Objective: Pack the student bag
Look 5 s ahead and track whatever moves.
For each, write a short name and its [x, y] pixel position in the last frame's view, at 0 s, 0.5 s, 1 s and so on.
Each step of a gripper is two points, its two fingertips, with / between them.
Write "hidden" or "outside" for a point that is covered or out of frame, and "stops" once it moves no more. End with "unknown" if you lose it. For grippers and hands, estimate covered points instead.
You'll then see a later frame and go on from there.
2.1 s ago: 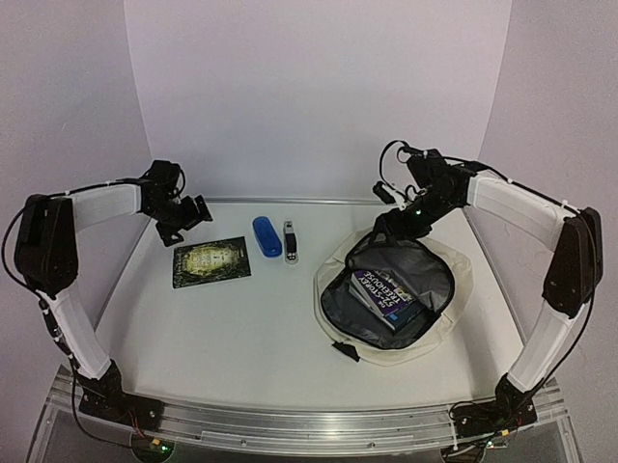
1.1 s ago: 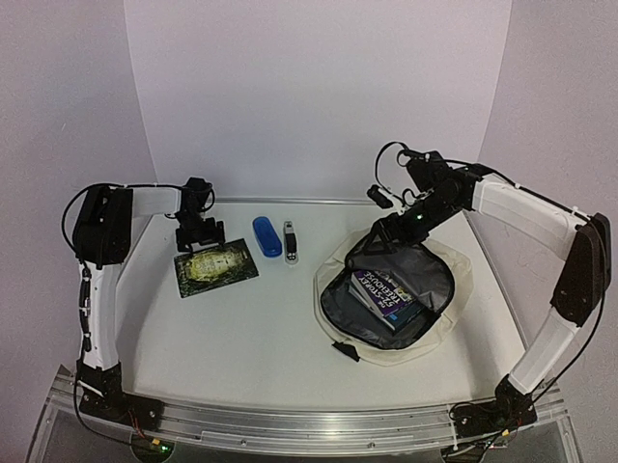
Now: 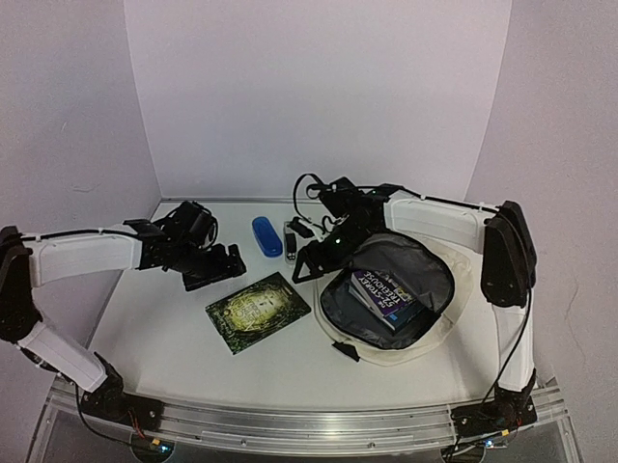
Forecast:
green illustrated book: [258, 312] [258, 312] [257, 311] [257, 307] [272, 301] [313, 296] [313, 296] [314, 295] [315, 295] [317, 295] [321, 298]
cream backpack: [392, 295] [392, 295] [392, 295] [392, 295] [393, 295] [395, 294] [397, 294] [399, 293] [402, 291] [406, 288] [410, 287]
purple Treehouse book: [388, 298] [388, 298] [388, 298] [388, 298] [389, 298] [392, 296] [394, 296] [395, 295] [399, 294] [403, 292] [407, 291]
robot's left gripper: [210, 282]/[244, 271] [202, 329]/[232, 311] [210, 338]/[236, 318] [218, 331]/[241, 312] [234, 322]/[258, 306] [270, 314]/[291, 297] [261, 317]/[283, 296] [236, 288]/[260, 269] [265, 273]/[289, 261] [283, 274]/[303, 264] [298, 283]/[309, 274]
robot's right gripper: [295, 281]/[313, 274] [285, 297]/[303, 291] [284, 299]/[298, 294] [294, 287]/[297, 287] [309, 283]/[313, 283] [335, 286]/[356, 283] [339, 289]/[357, 286] [345, 290]/[355, 285] [349, 291]/[357, 285] stops

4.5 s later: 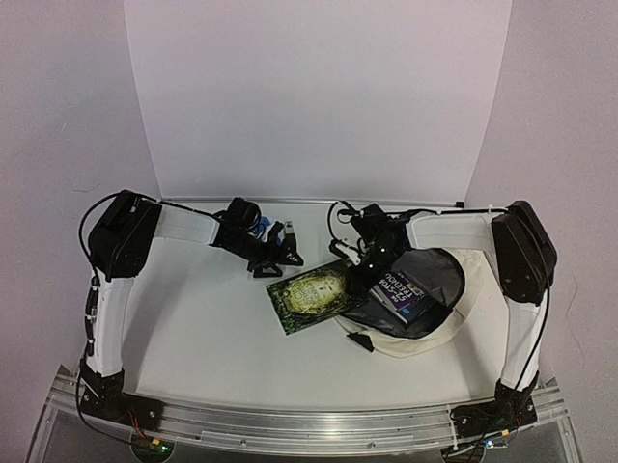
green illustrated book: [317, 295] [321, 298] [324, 301] [324, 302] [324, 302] [325, 304] [327, 307] stops
robot's left gripper: [282, 274]/[303, 264] [298, 283]/[309, 274] [303, 280]/[308, 273] [302, 283]/[312, 272] [288, 280]/[299, 270] [301, 287]/[310, 277] [304, 294]/[309, 286] [304, 297]/[312, 288] [302, 296]/[312, 284] [301, 297]/[312, 285] [304, 298]/[313, 289]
robot's right gripper: [350, 291]/[358, 285] [351, 292]/[359, 286] [351, 293]/[359, 286] [350, 293]/[358, 287] [350, 292]/[354, 289] [350, 289]/[351, 289] [351, 289]/[351, 289] [346, 297]/[355, 290] [360, 321]/[372, 309] [346, 341]/[366, 333] [331, 337]/[350, 337]

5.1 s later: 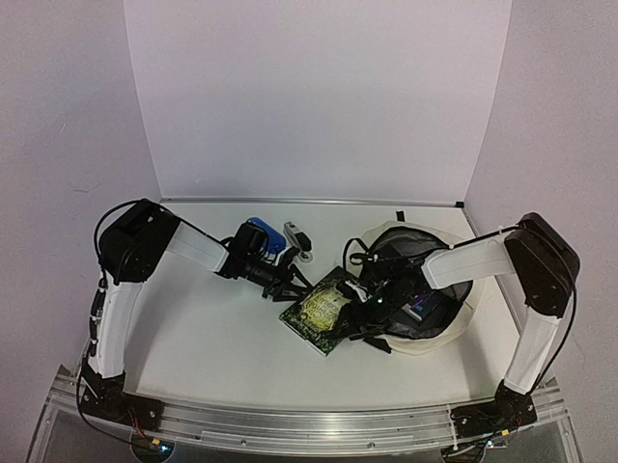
green illustrated book: [328, 311] [330, 310] [329, 304] [332, 295] [336, 287] [335, 280] [331, 299] [339, 310] [347, 317] [349, 280] [343, 224]
robot's left gripper: [305, 298]/[313, 290] [306, 306]/[311, 299] [306, 304]/[311, 297] [310, 304]/[314, 298] [314, 295]/[315, 292] [310, 288]/[311, 285] [302, 305]/[303, 304] [309, 323]/[310, 323] [311, 319]/[312, 319] [268, 255]/[282, 249] [273, 245]/[282, 231]
robot's right gripper: [333, 336]/[350, 337] [347, 327]/[363, 327] [350, 319]/[362, 321] [350, 295]/[363, 302] [352, 297]/[367, 303] [357, 278]/[379, 276] [387, 279]/[399, 262] [377, 284]/[383, 277] [376, 293]/[376, 293] [382, 253]/[383, 254] [376, 209]/[377, 210]

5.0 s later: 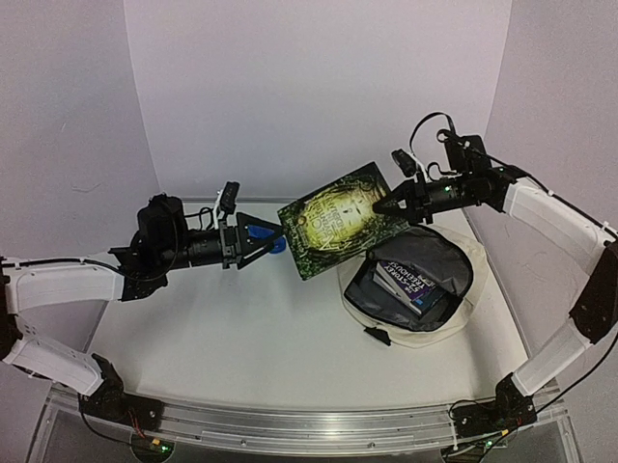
green illustrated book: [343, 220] [342, 217] [341, 215] [339, 215] [336, 228] [330, 252] [326, 250] [317, 262] [310, 279] [334, 294] [346, 299]
cream backpack: [415, 283] [415, 283] [415, 283] [415, 283] [415, 283] [415, 283] [415, 283] [412, 283] [383, 293] [377, 297] [375, 299]
purple Treehouse book: [411, 287] [411, 287] [411, 287] [411, 287] [411, 287] [411, 287] [411, 287] [409, 287] [379, 296] [373, 300] [371, 302]
robot's left gripper: [273, 245]/[282, 231] [297, 250]/[302, 238] [291, 246]/[298, 233] [296, 242]/[302, 231] [305, 229]/[305, 227] [301, 259]/[302, 257] [296, 257]/[296, 255] [288, 267]/[289, 265] [280, 282]/[281, 280] [301, 306]/[303, 304] [336, 294]/[338, 290]
robot's right gripper: [376, 209]/[377, 210] [379, 202]/[379, 204] [378, 202]/[379, 204] [377, 204]/[378, 206] [377, 205]/[377, 209] [386, 228]/[398, 229] [411, 267]/[426, 257] [420, 275]/[422, 273] [387, 273]/[387, 273] [386, 268]/[387, 267] [383, 272]/[383, 272]

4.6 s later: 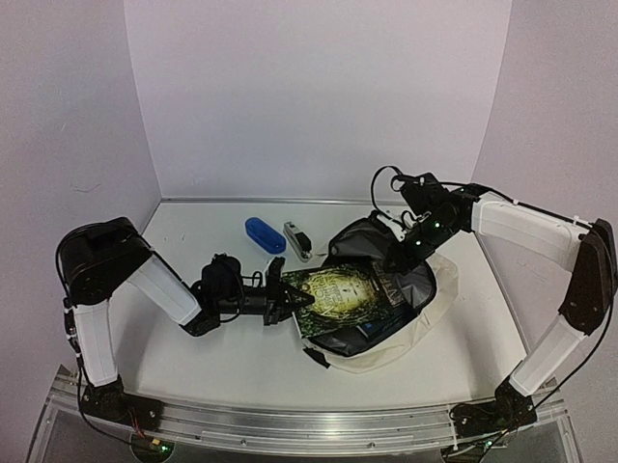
green illustrated book: [340, 297] [348, 299] [355, 301] [362, 303] [368, 306] [374, 309] stops
robot's left gripper: [312, 301]/[313, 298] [345, 294]/[349, 286] [324, 310]/[348, 294] [335, 316]/[342, 312] [349, 312]/[366, 305] [308, 310]/[337, 299] [278, 304]/[308, 291] [275, 304]/[305, 291] [267, 305]/[296, 291] [259, 301]/[287, 285] [252, 293]/[282, 277]
robot's right gripper: [386, 269]/[386, 269] [382, 272]/[382, 272] [381, 272]/[381, 272] [381, 272]/[381, 272] [375, 277]/[380, 274] [385, 249]/[405, 239] [390, 272]/[409, 265] [397, 273]/[417, 265] [404, 274]/[405, 273] [368, 286]/[368, 285] [354, 312]/[359, 299]

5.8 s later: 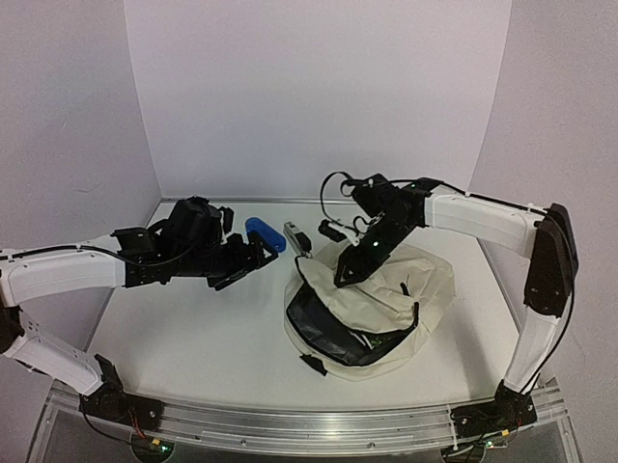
cream backpack: [369, 305] [369, 305] [369, 305] [369, 305] [369, 305] [369, 305] [367, 303] [364, 300] [360, 297] stops
robot's left gripper: [245, 272]/[276, 255] [265, 270]/[298, 259] [371, 277]/[394, 278] [408, 315]/[422, 317] [413, 316]/[427, 317] [412, 312]/[427, 313] [407, 311]/[422, 312] [401, 306]/[416, 307] [402, 308]/[403, 308] [398, 315]/[398, 315] [384, 331]/[384, 331]
robot's right gripper: [337, 284]/[344, 278] [334, 287]/[345, 279] [429, 262]/[442, 264] [438, 286]/[452, 290] [432, 291]/[445, 296] [431, 291]/[443, 297] [430, 291]/[442, 297] [428, 292]/[440, 299] [427, 293]/[440, 300] [423, 294]/[438, 303] [428, 294]/[430, 295]

